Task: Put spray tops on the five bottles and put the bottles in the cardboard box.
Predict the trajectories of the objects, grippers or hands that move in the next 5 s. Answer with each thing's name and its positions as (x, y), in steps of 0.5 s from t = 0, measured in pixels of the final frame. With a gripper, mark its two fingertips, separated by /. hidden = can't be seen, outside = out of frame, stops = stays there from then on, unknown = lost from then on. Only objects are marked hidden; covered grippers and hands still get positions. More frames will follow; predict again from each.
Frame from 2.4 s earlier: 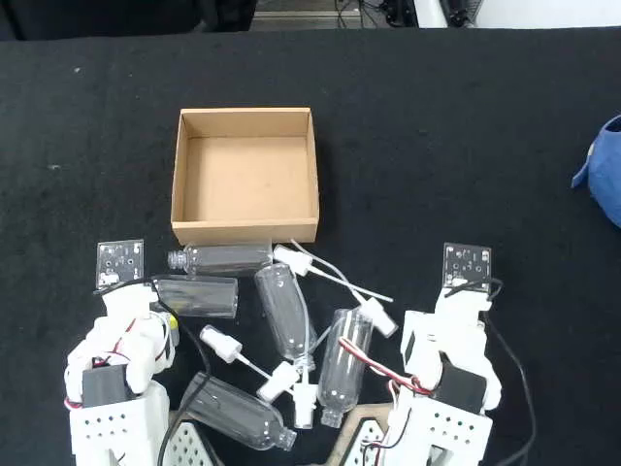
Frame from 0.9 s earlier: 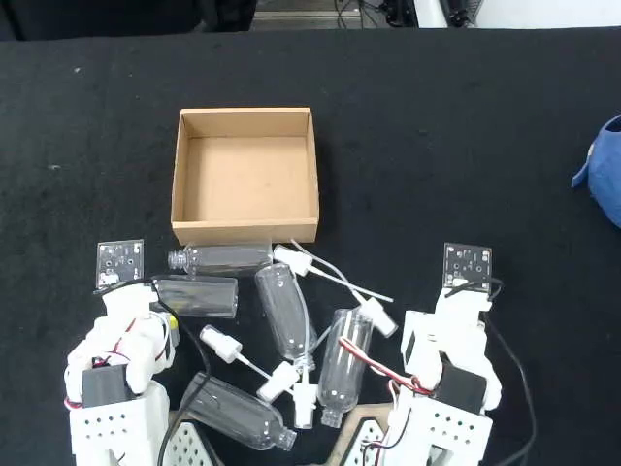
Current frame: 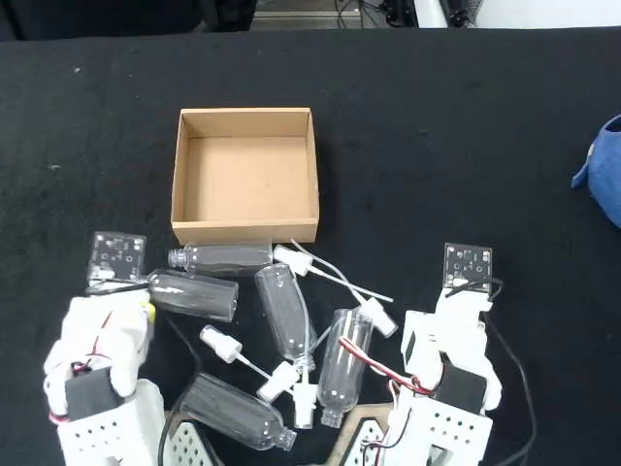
clear plastic bottle: (190, 294) (190, 294) (190, 294) (190, 298) (190, 289) (189, 287) (183, 289) (160, 295) (154, 295) (131, 291) (102, 286)
left gripper: (150, 306)/(142, 304) (131, 248)/(123, 249) (173, 247)/(138, 249) (227, 316)/(199, 295) (224, 284)/(189, 287) (223, 272)/(184, 292) (216, 271)/(179, 299) (171, 263)/(136, 301) (145, 250)/(111, 296) (129, 251)/(93, 291) (114, 256)/(76, 285)

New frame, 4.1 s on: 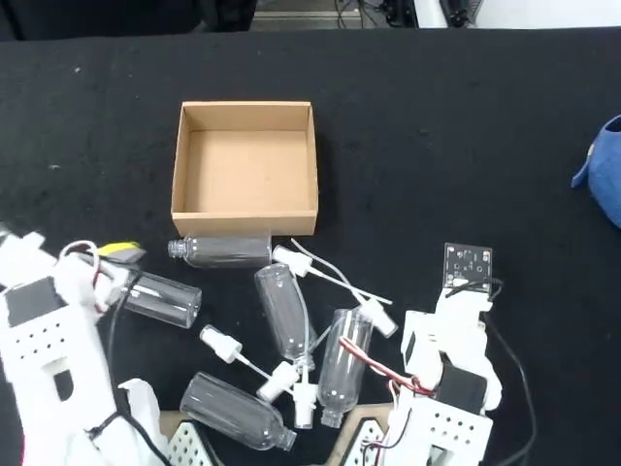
clear plastic bottle: (154, 295) (125, 290) (96, 285) (78, 292) (67, 306) (66, 307) (80, 310) (70, 321) (49, 306) (8, 325) (8, 325)
left gripper: (142, 248)/(107, 295) (126, 252)/(90, 289) (111, 256)/(73, 284) (97, 287)/(59, 290) (83, 336)/(47, 304) (91, 353)/(46, 308) (87, 353)/(53, 309) (115, 342)/(53, 301) (87, 314)/(37, 278) (44, 335)/(0, 301) (56, 336)/(0, 301)

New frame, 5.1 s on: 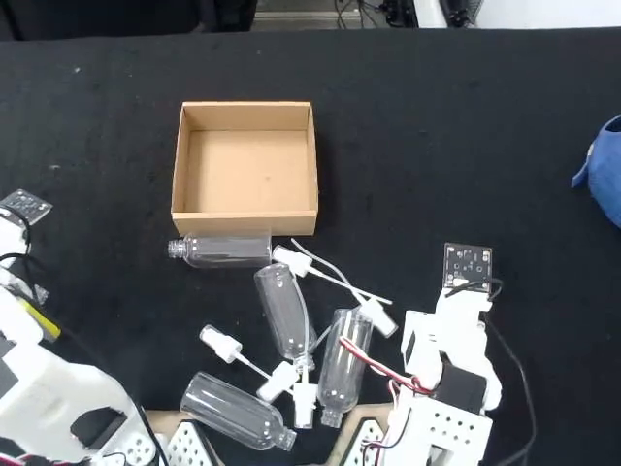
clear plastic bottle: (8, 325) (11, 324) (15, 323) (44, 302) (27, 296) hidden hidden (3, 280) (61, 231) (198, 190) (216, 202)
white spray top: (231, 350) (231, 350) (231, 350) (231, 350) (231, 350) hidden hidden hidden (313, 115) (359, 41) (303, 46)
left gripper: (58, 336)/(0, 301) (61, 330)/(2, 298) (65, 324)/(4, 295) (84, 290)/(28, 275) (48, 274)/(17, 262) outside outside (26, 238)/(0, 238) (96, 186)/(43, 186) (229, 179)/(176, 164) (245, 192)/(192, 181)
right gripper: (434, 330)/(443, 330) (434, 329)/(443, 329) (434, 328)/(443, 328) (401, 320)/(411, 314) (295, 328)/(312, 309) (225, 346)/(242, 325) (224, 320)/(241, 303) (240, 265)/(258, 251) (297, 89)/(330, 83) (359, 5)/(392, 0) (295, 10)/(333, 7)

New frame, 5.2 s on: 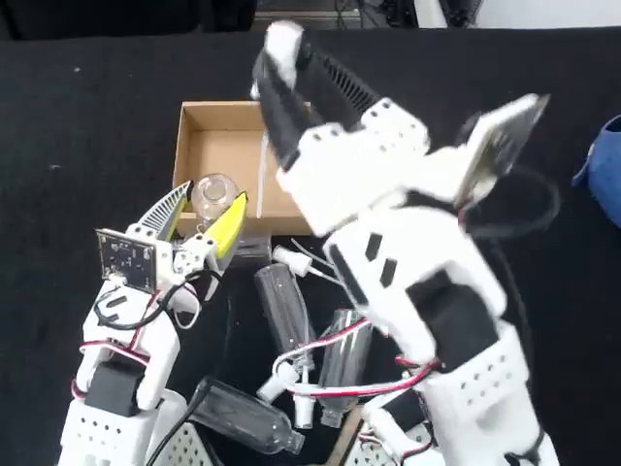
clear plastic bottle: (216, 201) (227, 204) (228, 207) (228, 207) (227, 207) (227, 207) (227, 208) (225, 217) (224, 219) (229, 225) (227, 230)
white spray top: (276, 75) (254, 89) (247, 87) (227, 99) (207, 110) (199, 115) (201, 115) (218, 150) (229, 170) (235, 177) (240, 186)
left gripper: (245, 191)/(192, 181) (258, 198)/(206, 183) (258, 202)/(206, 187) (257, 203)/(205, 189) (256, 204)/(204, 190) (255, 205)/(204, 190) (255, 205)/(204, 190) (253, 216)/(207, 197) (249, 223)/(207, 200) (254, 236)/(215, 208) (256, 237)/(217, 208)
right gripper: (263, 52)/(301, 39) (239, 71)/(276, 55) (230, 68)/(267, 53) (208, 81)/(241, 65) (186, 95)/(214, 77) (177, 100)/(204, 82) (178, 100)/(206, 82) (199, 142)/(224, 121) (212, 166)/(237, 143) (219, 173)/(243, 151) (226, 181)/(251, 162)

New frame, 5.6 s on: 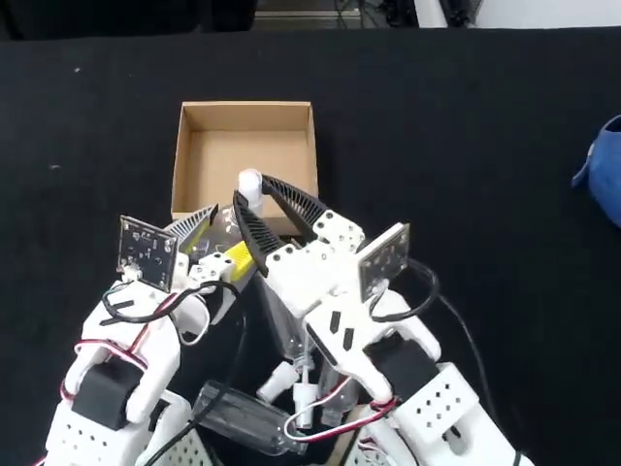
clear plastic bottle: (220, 236) (219, 237) (192, 219) (176, 183) (185, 154) (209, 169) (218, 177) (220, 177) (224, 179) stops
white spray top: (247, 198) (244, 209) (205, 187) (184, 147) (186, 108) (184, 113) (184, 119) hidden hidden hidden hidden
left gripper: (258, 234)/(217, 205) (265, 225)/(216, 205) (230, 200)/(180, 186) (212, 158)/(159, 151) (209, 106)/(165, 108) (203, 71)/(167, 77) (226, 82)/(185, 85) (239, 135)/(196, 142) (247, 160)/(204, 169) (250, 167)/(207, 176) (248, 171)/(208, 177)
right gripper: (236, 191)/(262, 176) (236, 216)/(287, 174) (297, 186)/(339, 159) (345, 174)/(382, 162) (363, 173)/(397, 167) stops

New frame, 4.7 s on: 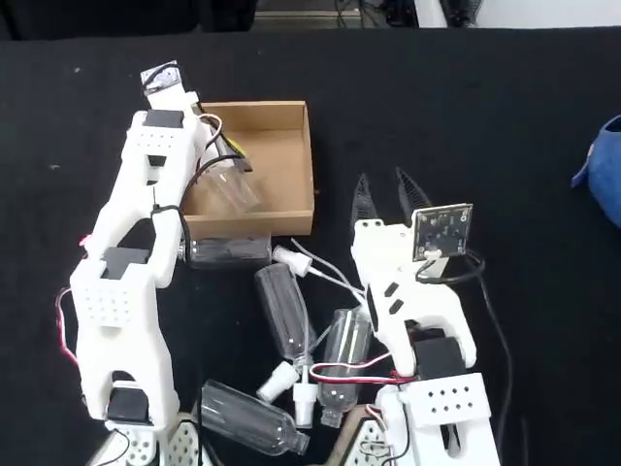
clear plastic bottle: (226, 182) (226, 181) (219, 179) (215, 179) (215, 179) (214, 182) (205, 152) (197, 130) (191, 117) (191, 122) (194, 137)
white spray top: hidden hidden hidden hidden hidden hidden hidden (174, 65) (169, 62) (173, 72) (183, 90)
left gripper: (250, 167)/(207, 176) (246, 171)/(207, 177) (240, 165)/(198, 172) (236, 163)/(195, 171) (235, 162)/(194, 170) (234, 159)/(192, 169) (228, 122)/(183, 136) (218, 107)/(173, 120) (211, 95)/(162, 102) (211, 101)/(162, 103) (215, 116)/(169, 115)

